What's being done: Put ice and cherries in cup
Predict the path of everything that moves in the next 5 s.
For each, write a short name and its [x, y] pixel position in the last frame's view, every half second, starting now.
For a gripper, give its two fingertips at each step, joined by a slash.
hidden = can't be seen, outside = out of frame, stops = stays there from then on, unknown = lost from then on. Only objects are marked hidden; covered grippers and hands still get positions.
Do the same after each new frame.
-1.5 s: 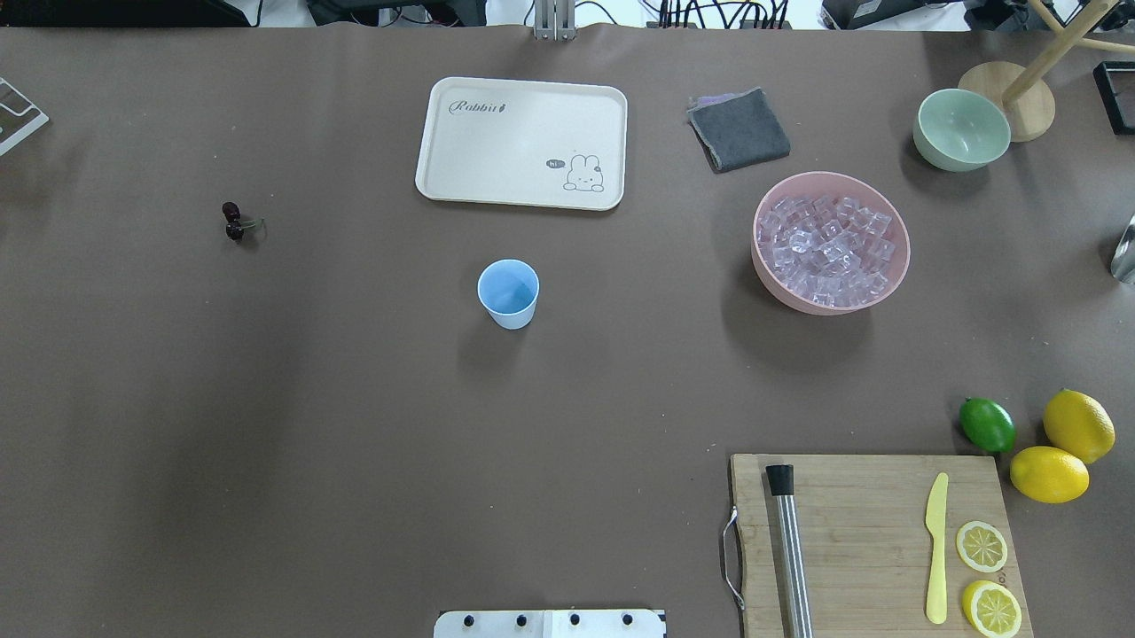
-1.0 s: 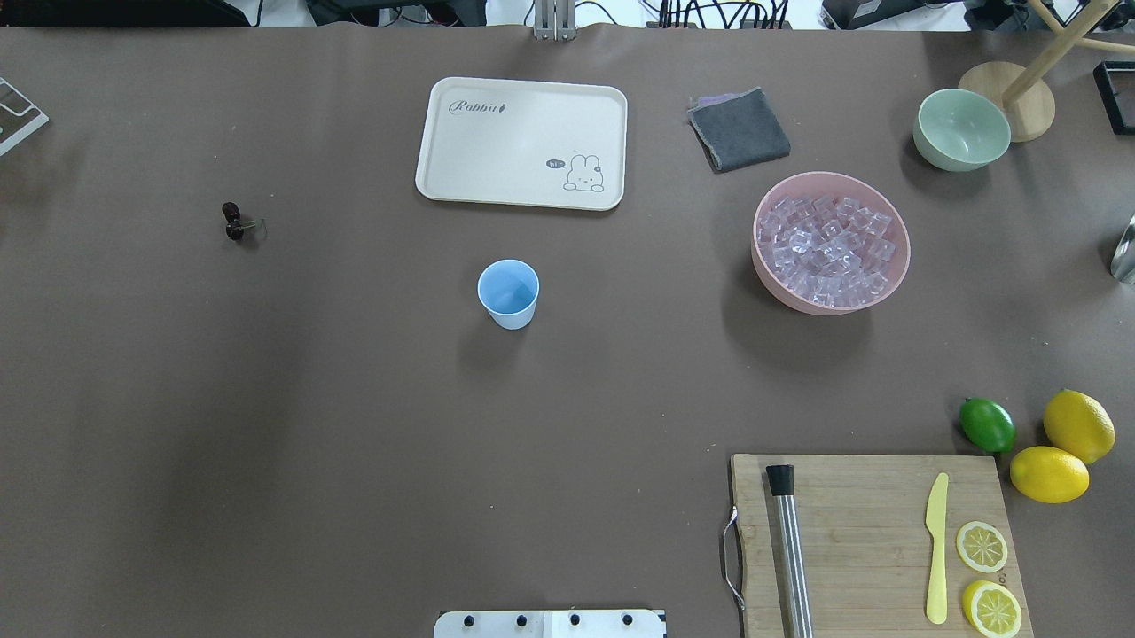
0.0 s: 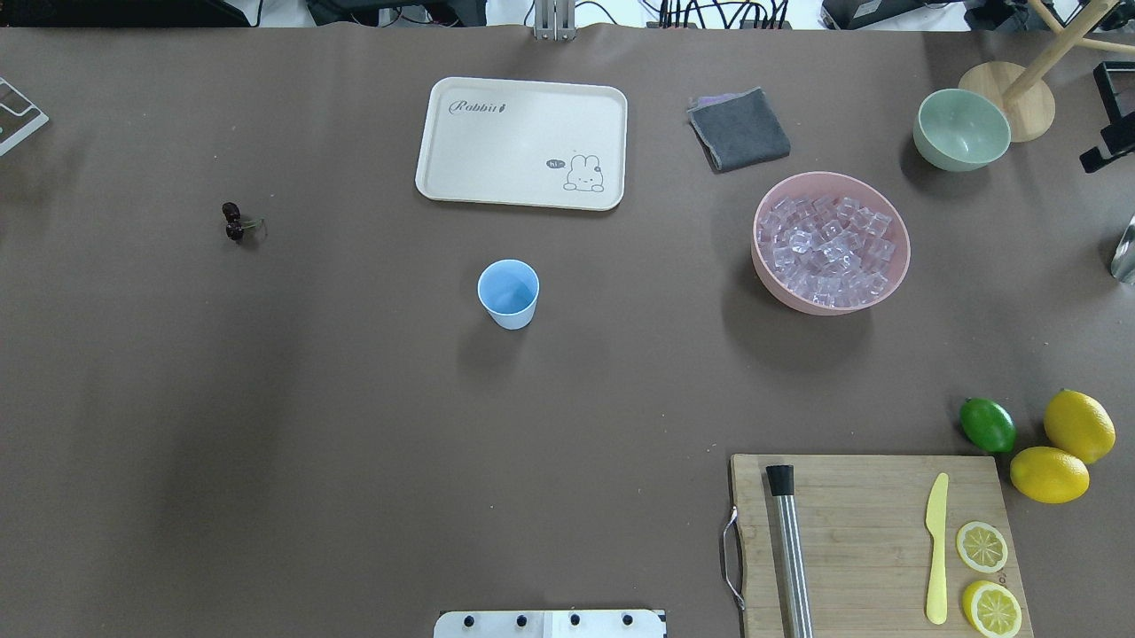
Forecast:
robot's right gripper: [1085, 163]/outside [914, 141]/[978, 125] [782, 198]/[844, 184] [770, 224]/[826, 210] [771, 231]/[827, 219] [771, 240]/[827, 229] [770, 246]/[823, 234] [764, 251]/[812, 240] [764, 258]/[804, 249] [774, 258]/[794, 253] [773, 254]/[791, 249]

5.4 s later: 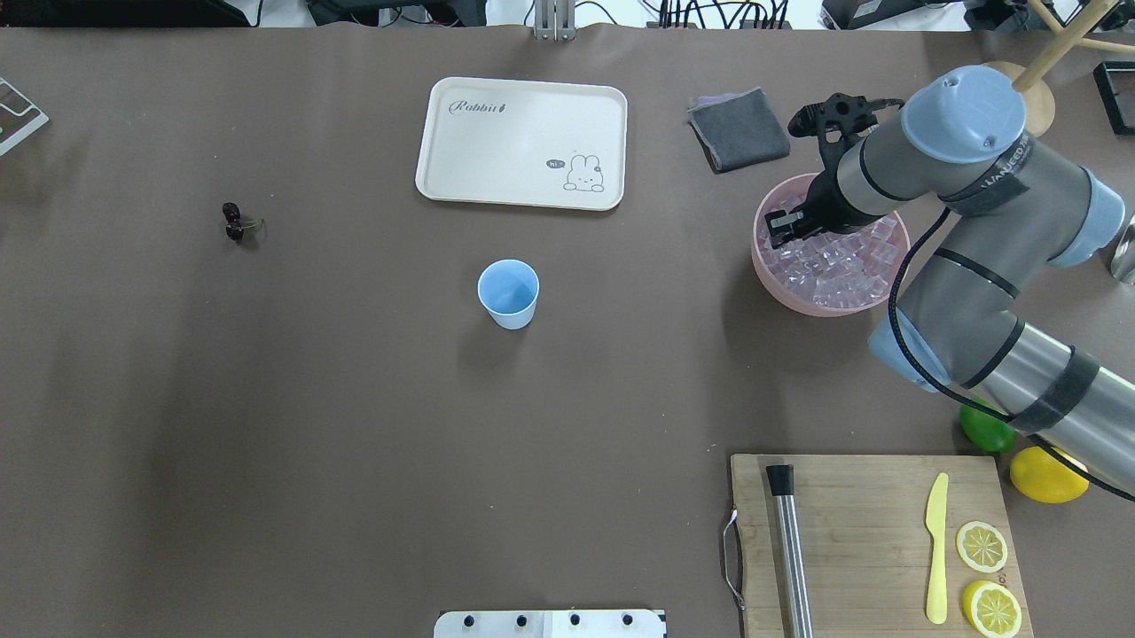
clear ice cube: [777, 232] [680, 188] [534, 209] [495, 239] [499, 263] [506, 284] [510, 304] stops
robot's right gripper: [770, 239]/[788, 235] [666, 178]/[687, 174] [514, 198]/[536, 195] [475, 237]/[496, 234] [485, 258]/[505, 254] [493, 269]/[514, 264] [477, 257]/[528, 247] [597, 191]/[660, 166] [755, 202]/[802, 163] [804, 236]/[844, 200] [814, 242]/[852, 209]

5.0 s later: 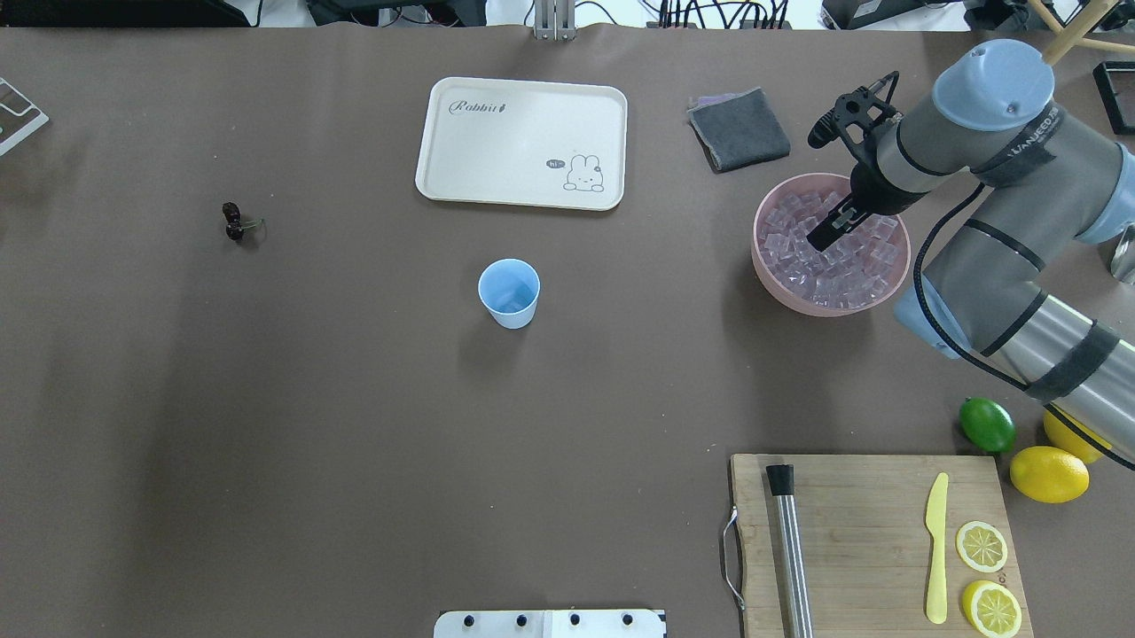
clear ice cube: [819, 260] [819, 260] [819, 260] [821, 259] [820, 250] [731, 198] [550, 166] [511, 191] hidden hidden [513, 296]
robot's right gripper: [814, 243]/[853, 210] [816, 250]/[855, 220] [805, 261]/[843, 232] [818, 257]/[840, 239] [820, 249]/[832, 238] [741, 197]/[757, 188] [551, 166]/[570, 160] [489, 219]/[507, 213] [492, 251]/[510, 245] [499, 267]/[520, 259] [487, 249]/[551, 228]

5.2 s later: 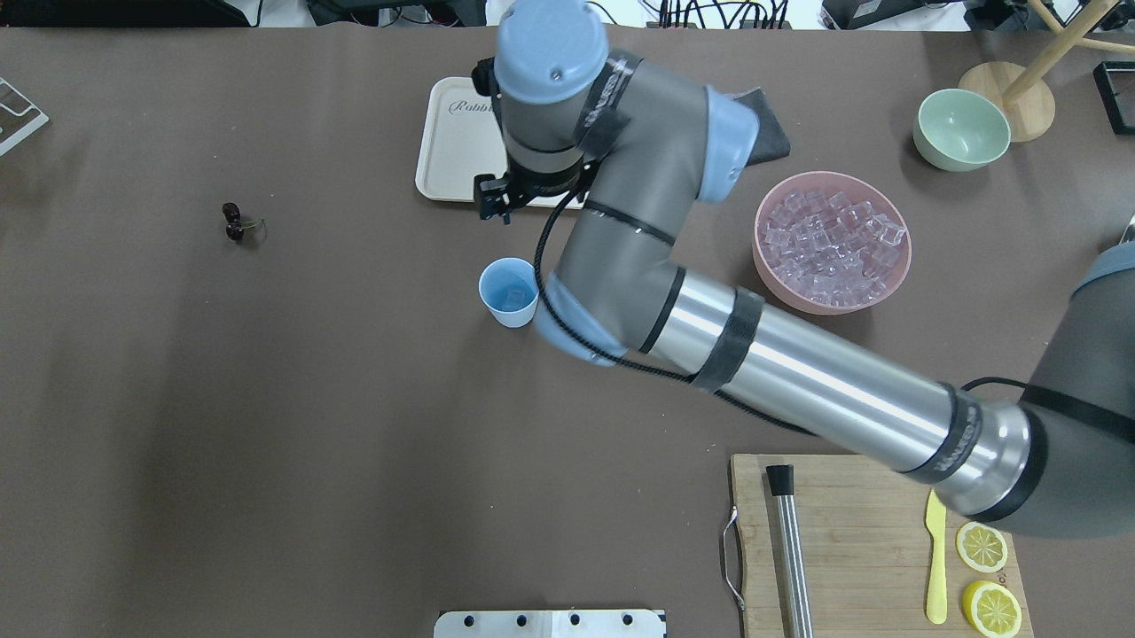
robot's right gripper: [514, 217]/[579, 196] [710, 180]/[764, 149] [778, 212]/[825, 172] [798, 253]/[844, 210] [789, 268]/[831, 225] [814, 233]/[852, 193] [823, 230]/[855, 194] [811, 245]/[843, 208] [810, 248]/[838, 216] [810, 244]/[826, 227] [808, 248]/[826, 229]

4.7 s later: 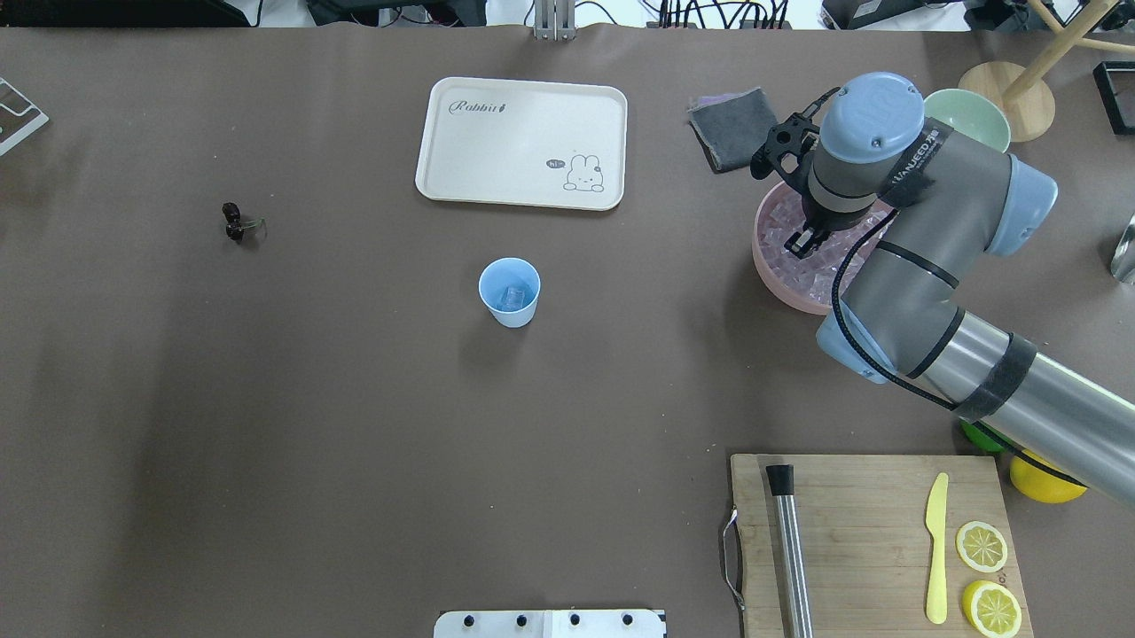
clear ice cube: [793, 260] [793, 260] [793, 260] [792, 255] [787, 244] [728, 217] [572, 229] [507, 261] [507, 281] [506, 293] [505, 296]
robot's left gripper: outside outside outside outside outside outside outside outside outside outside/[26, 192] [161, 184]/[217, 200]
robot's right gripper: [811, 244]/[825, 230] [801, 258]/[834, 222] [801, 259]/[833, 225] [809, 250]/[822, 236] [804, 240]/[816, 227] [751, 209]/[765, 197] [578, 216]/[594, 207] [502, 264]/[518, 257] [500, 276]/[516, 268] [501, 261]/[555, 237] [629, 144]/[689, 124]

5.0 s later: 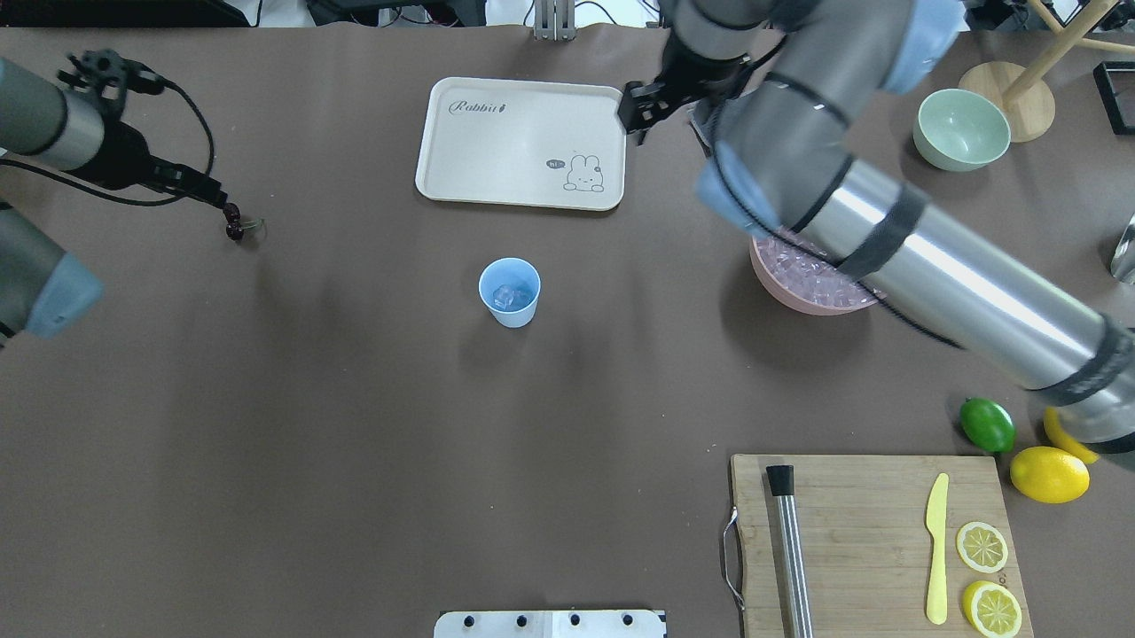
pair of dark cherries: [236, 222] [236, 222] [236, 222] [236, 222] [237, 222] [238, 218] [233, 213] [239, 205] [295, 203] [406, 208] [486, 257]
robot's left gripper: [166, 186]/[222, 202] [224, 215]/[277, 231] [206, 215]/[260, 229] [192, 220]/[247, 233] [187, 218]/[242, 231] [191, 217]/[242, 228] [208, 219]/[238, 224] [223, 217]/[236, 218] [248, 182]/[261, 183] [389, 202]/[399, 202] [492, 276]/[502, 275]
robot's right gripper: [641, 140]/[700, 119] [954, 94]/[1000, 63] [1117, 141]/outside outside outside outside outside outside outside outside outside

